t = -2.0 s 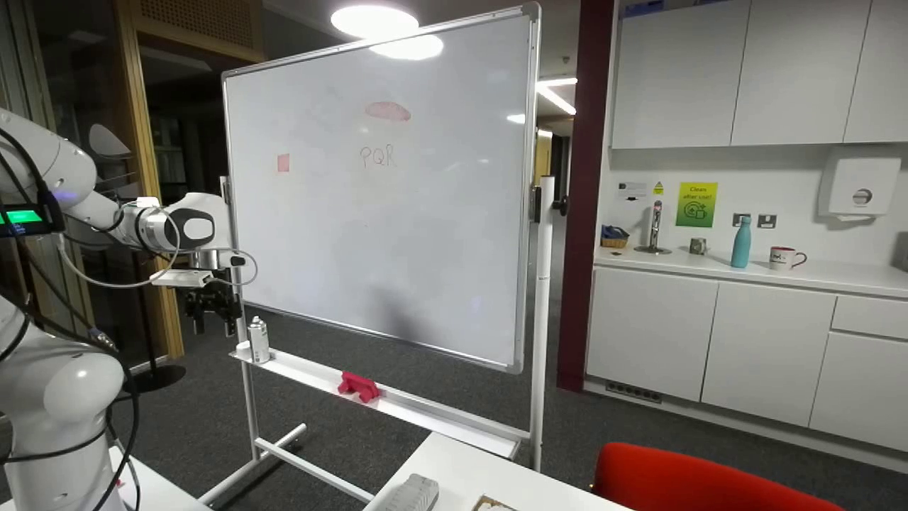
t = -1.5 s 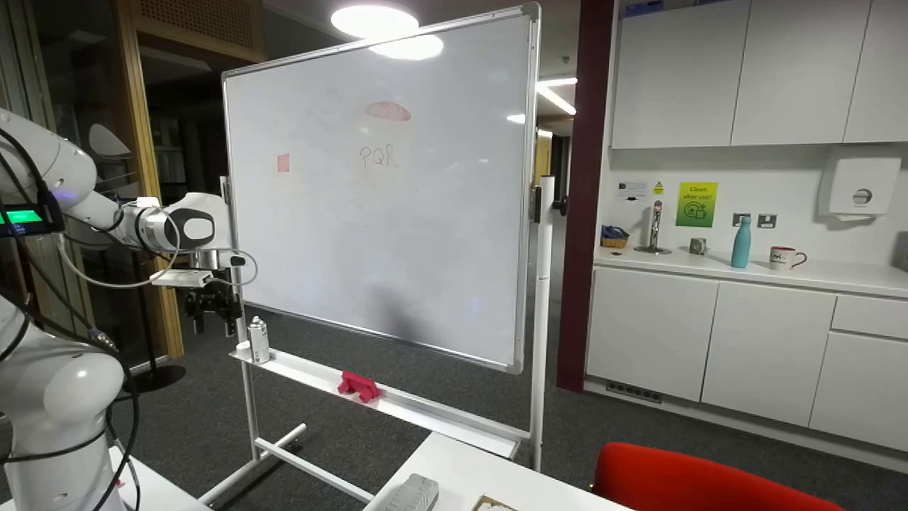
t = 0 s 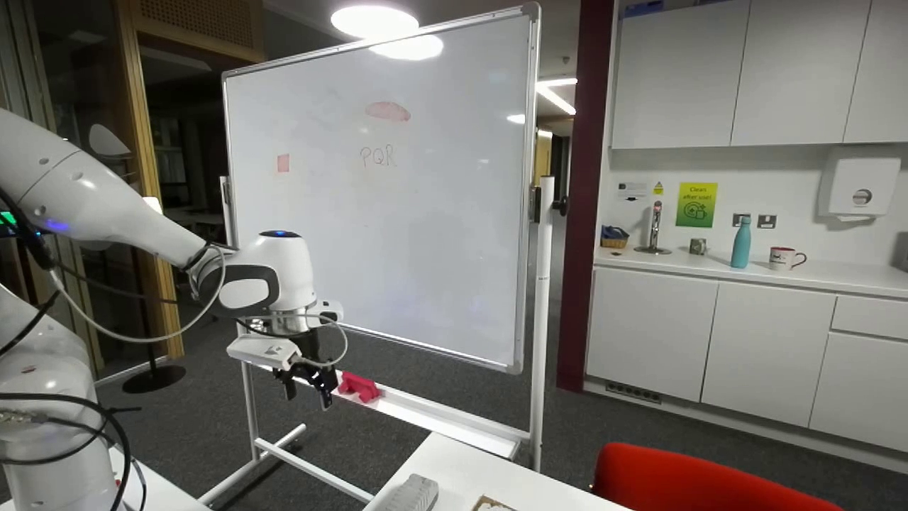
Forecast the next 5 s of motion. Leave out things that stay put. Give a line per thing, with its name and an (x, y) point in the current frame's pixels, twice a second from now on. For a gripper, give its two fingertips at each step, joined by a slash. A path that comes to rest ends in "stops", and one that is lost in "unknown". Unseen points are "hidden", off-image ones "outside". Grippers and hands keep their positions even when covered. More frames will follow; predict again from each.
gripper: (327, 407)/(295, 398) (337, 414)/(302, 407) (350, 408)/(315, 404) (371, 420)/(335, 407) (396, 447)/(360, 431) (414, 463)/(379, 446) (418, 463)/(382, 448) (418, 484)/(382, 469) (432, 503)/(395, 491) stops

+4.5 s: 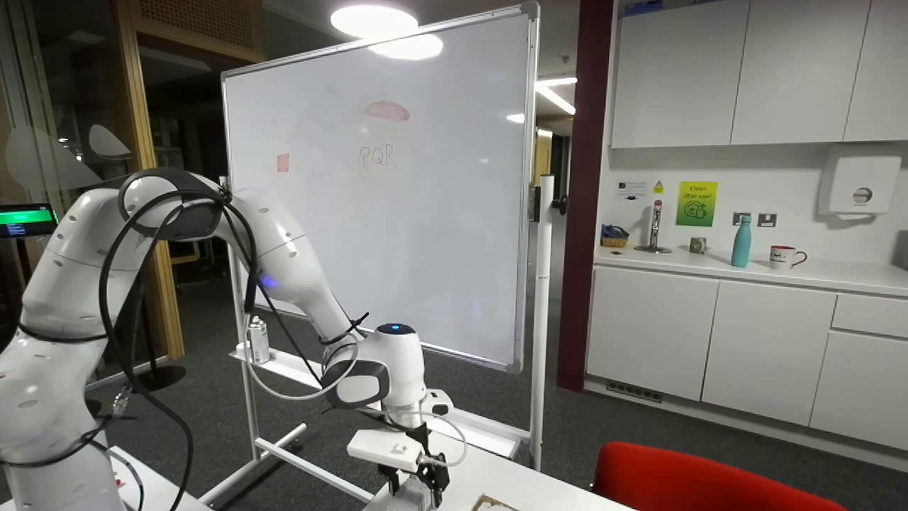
grey whiteboard eraser: (410, 500) (410, 500) (410, 500) (406, 487) (390, 448) (361, 411) (348, 399) (345, 398) (342, 396) (332, 352) (321, 310)
gripper: (436, 506)/(398, 496) (431, 510)/(394, 498) outside/(398, 508) (422, 503)/(398, 494) (403, 452)/(381, 446) (374, 410)/(354, 407) (353, 398)/(333, 397) (353, 398)/(333, 397) (353, 398)/(333, 397) (346, 361)/(326, 361) (330, 303)/(310, 307)

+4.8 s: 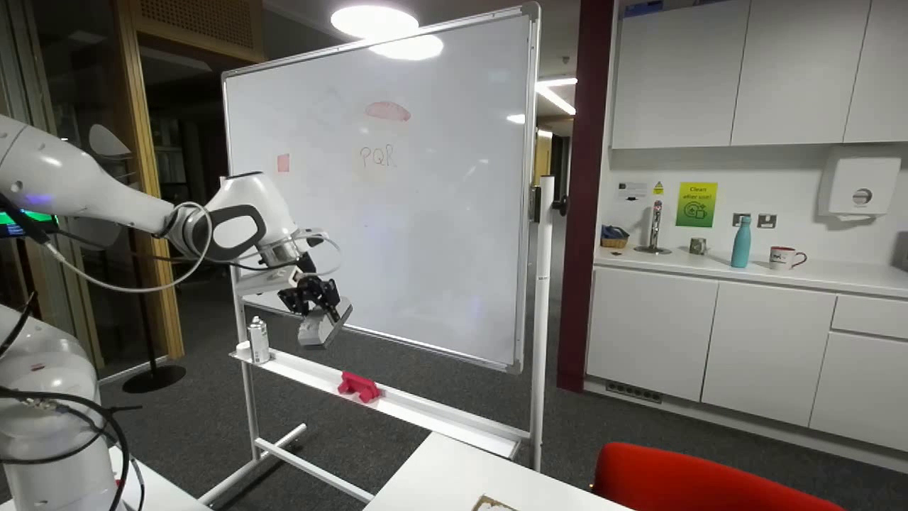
grey whiteboard eraser: (325, 322) (315, 293) (321, 281) (320, 285) (322, 275) (326, 257) (330, 239) (342, 218) (347, 213) (350, 205) (349, 185)
gripper: (337, 321)/(317, 324) (326, 292)/(307, 296) (333, 280)/(313, 285) (331, 286)/(311, 288) (331, 287)/(311, 289) (329, 257)/(311, 259) (339, 239)/(323, 242) (356, 217)/(340, 222) (357, 214)/(341, 218) (361, 203)/(345, 207) (359, 183)/(344, 188)

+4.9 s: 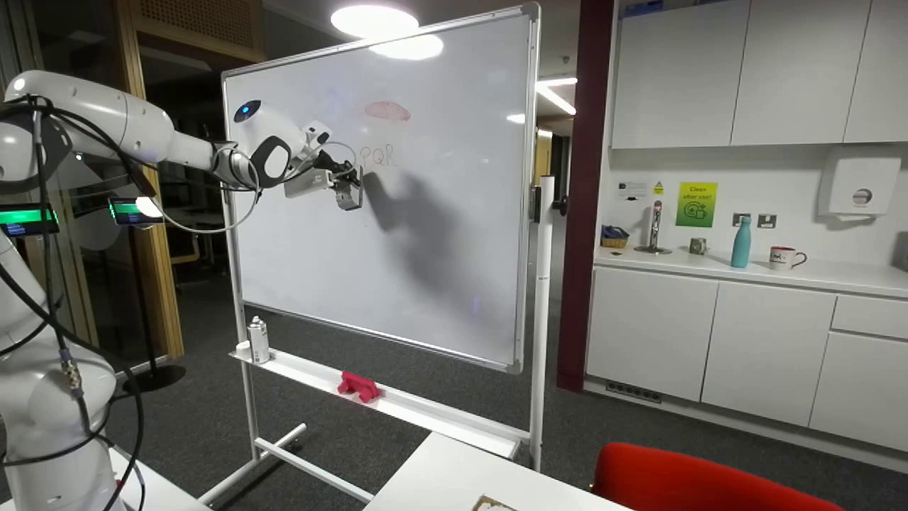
grey whiteboard eraser: (349, 187) (349, 170) (353, 168) (351, 168) (353, 164) (366, 155) (383, 151) (377, 154) (364, 165) (363, 168) (371, 161)
gripper: (359, 185)/(344, 190) (358, 167)/(343, 173) (362, 165)/(347, 171) (360, 166)/(346, 172) (360, 164)/(345, 170) (372, 153)/(358, 159) (394, 150)/(379, 155) (386, 152)/(372, 158) (368, 163)/(355, 172) (367, 164)/(354, 173) (376, 161)/(362, 169)

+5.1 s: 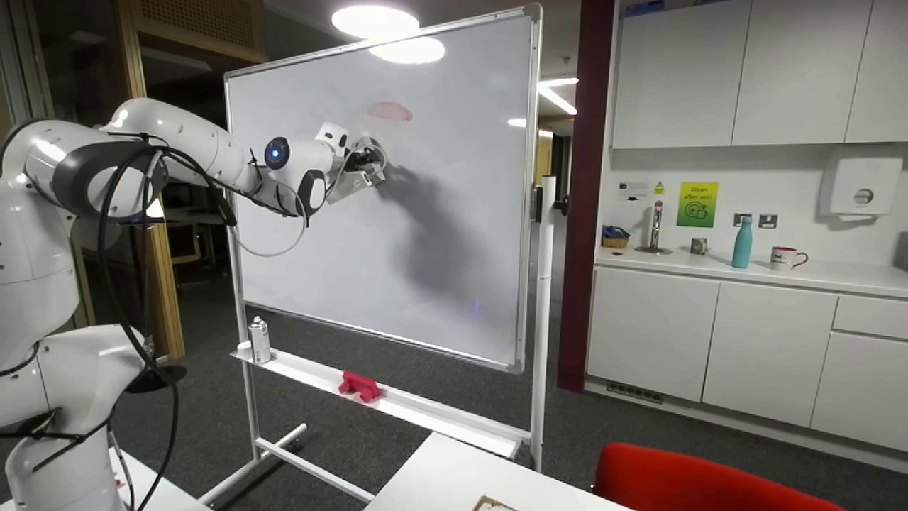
grey whiteboard eraser: (372, 160) (389, 155) (389, 153) (388, 151) (377, 158) (369, 162) (366, 144) (365, 119) (378, 116) (392, 113) (404, 105)
gripper: (378, 160)/(364, 168) (394, 154)/(379, 161) (401, 146)/(387, 153) (393, 148)/(378, 156) (379, 155)/(365, 164) (372, 162)/(358, 171) (369, 153)/(356, 163) (363, 112)/(350, 122) (384, 112)/(370, 121) (397, 111)/(382, 119) (412, 103)/(396, 109)

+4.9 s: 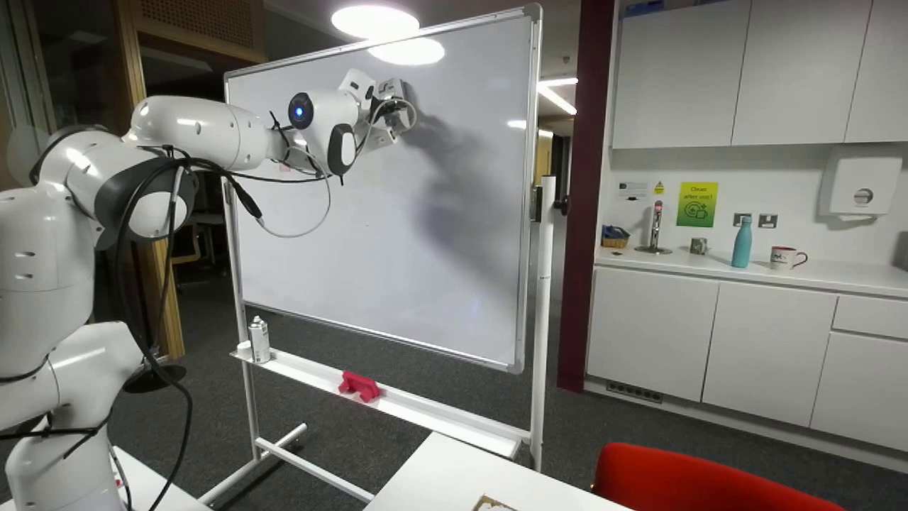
grey whiteboard eraser: (400, 106) (413, 102) (393, 106) (379, 115) (365, 124) (378, 126) (394, 123) (386, 118) (377, 116) (367, 120) (369, 117)
gripper: (406, 106)/(390, 112) (424, 102)/(408, 106) (402, 107)/(386, 113) (362, 122)/(346, 128) (361, 126)/(345, 132) (379, 127)/(362, 131) (405, 127)/(388, 131) (404, 116)/(388, 122) (382, 116)/(368, 123) stops

